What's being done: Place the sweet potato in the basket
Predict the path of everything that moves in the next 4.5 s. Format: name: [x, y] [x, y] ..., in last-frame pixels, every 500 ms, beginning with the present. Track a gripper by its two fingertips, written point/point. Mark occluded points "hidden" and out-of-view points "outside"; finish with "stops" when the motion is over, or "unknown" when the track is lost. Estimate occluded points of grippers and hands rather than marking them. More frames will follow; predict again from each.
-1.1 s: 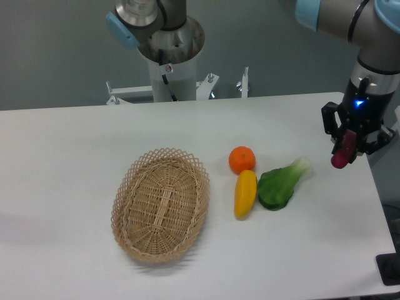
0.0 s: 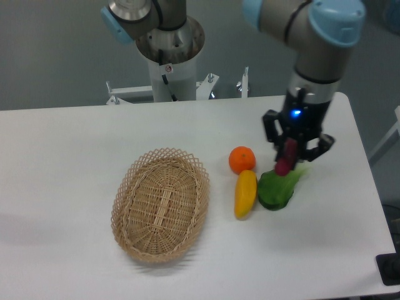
purple sweet potato: [286, 157] [221, 174] [186, 200] [175, 215] [175, 217] [176, 216] [173, 216] stops
gripper: [293, 168]/[277, 160] [226, 181]/[210, 175] [197, 205]/[181, 200] [181, 229]/[167, 225] [182, 228]/[168, 223] [177, 225]/[162, 219] [175, 224]/[147, 213] [201, 224]/[166, 216] [282, 200]/[242, 192] [319, 172]/[281, 156]

